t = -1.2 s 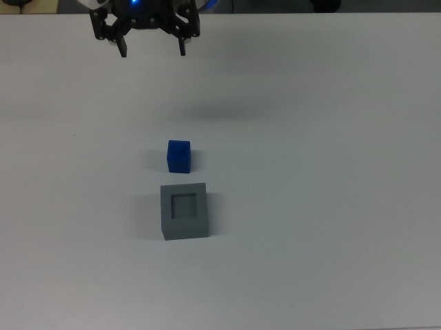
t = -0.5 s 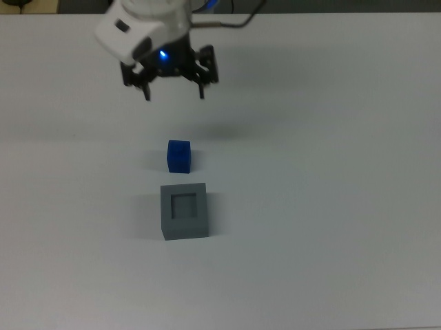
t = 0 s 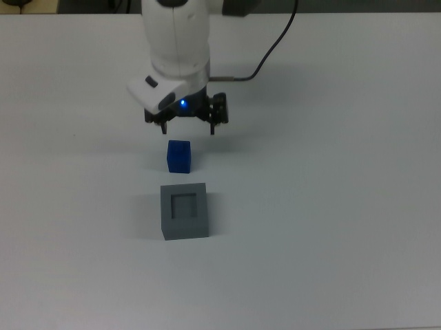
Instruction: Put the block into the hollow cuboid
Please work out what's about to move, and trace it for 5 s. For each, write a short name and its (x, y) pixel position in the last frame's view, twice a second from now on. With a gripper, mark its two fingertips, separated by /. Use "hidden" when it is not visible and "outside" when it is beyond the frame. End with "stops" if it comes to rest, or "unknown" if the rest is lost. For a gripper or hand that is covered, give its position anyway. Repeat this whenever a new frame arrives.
blue block: (179, 157) (179, 157) (179, 157) (178, 157) (173, 148) (178, 173) (184, 192) (185, 199) (191, 199) (192, 197) (192, 194)
black two-finger gripper: (164, 133)/(212, 134) (158, 151)/(201, 152) (163, 154)/(195, 154) (164, 153)/(191, 153) (156, 143)/(187, 144) (162, 166)/(192, 168) (168, 186)/(198, 187) (170, 193)/(200, 195) (175, 194)/(205, 195) (176, 192)/(206, 192) (177, 188)/(207, 189)

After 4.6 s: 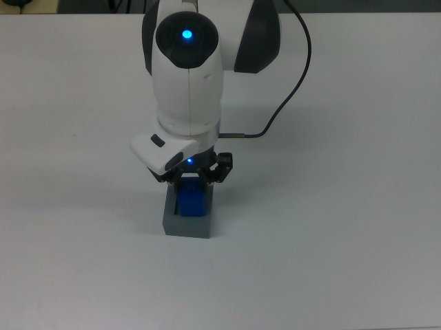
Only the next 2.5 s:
black two-finger gripper: (176, 191)/(206, 192) (177, 188)/(207, 188) (174, 188)/(205, 189) (168, 188)/(208, 189) (158, 182)/(209, 183) (154, 174)/(205, 175)

